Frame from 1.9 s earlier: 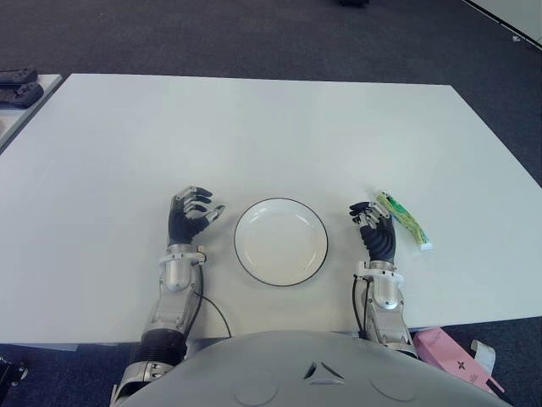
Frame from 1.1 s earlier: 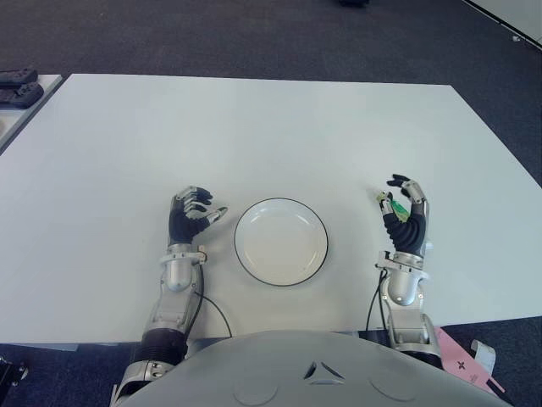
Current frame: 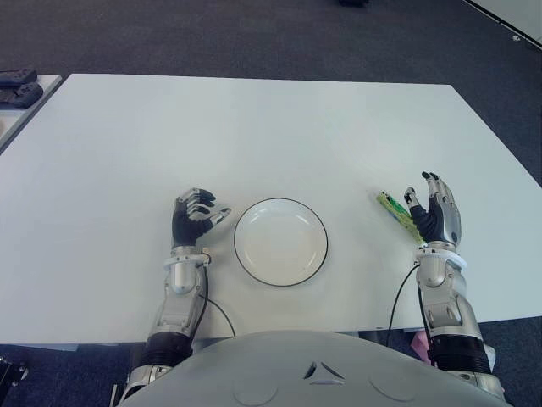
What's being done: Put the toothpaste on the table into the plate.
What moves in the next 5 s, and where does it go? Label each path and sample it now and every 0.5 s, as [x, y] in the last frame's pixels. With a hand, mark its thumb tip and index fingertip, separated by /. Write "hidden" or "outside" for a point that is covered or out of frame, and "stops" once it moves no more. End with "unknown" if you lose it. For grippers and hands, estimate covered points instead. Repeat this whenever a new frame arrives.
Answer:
green toothpaste tube: [403, 217] [403, 217] [403, 216] [404, 215] [405, 213] [406, 210] [409, 208] [420, 205] [422, 203] [420, 203] [413, 206]
right robot hand: [409, 189]/[423, 173] [398, 199]/[406, 187] [390, 215]/[398, 200] [388, 216]/[396, 200] [387, 212]/[397, 196] [387, 208]/[397, 191] [393, 204]/[402, 189] [409, 201]/[410, 191] [413, 199]/[415, 190] [413, 200]/[416, 190] [404, 204]/[407, 193]

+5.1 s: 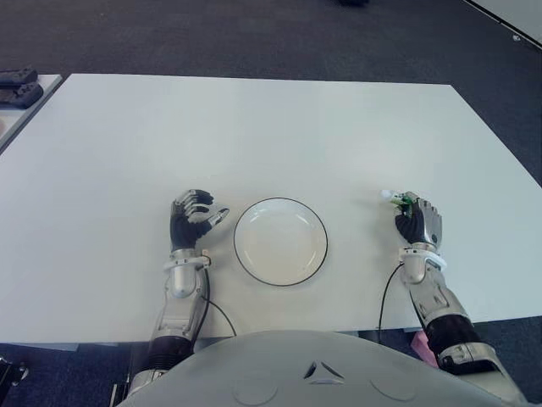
green toothpaste tube: [411, 207] [388, 185] [349, 183] [314, 196] [286, 219] [283, 231] [280, 241] [274, 248] [273, 240] stops
right robot hand: [401, 205]/[405, 193] [376, 187]/[378, 172] [340, 188]/[333, 171] [308, 203]/[296, 188] [284, 229]/[270, 216] [282, 240]/[268, 230] [281, 250]/[260, 216] [278, 252]/[261, 206] [280, 245]/[270, 195] [290, 223]/[288, 172] [308, 194]/[311, 168]

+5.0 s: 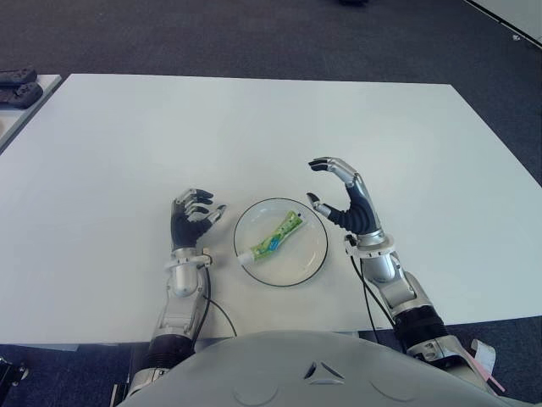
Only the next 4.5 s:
right robot hand: [308, 194]/[311, 168] [344, 188]/[340, 180] [365, 190]/[350, 186] [369, 198]/[354, 197] [362, 202]/[349, 199] [356, 204]/[346, 199] [348, 209]/[342, 199] stops

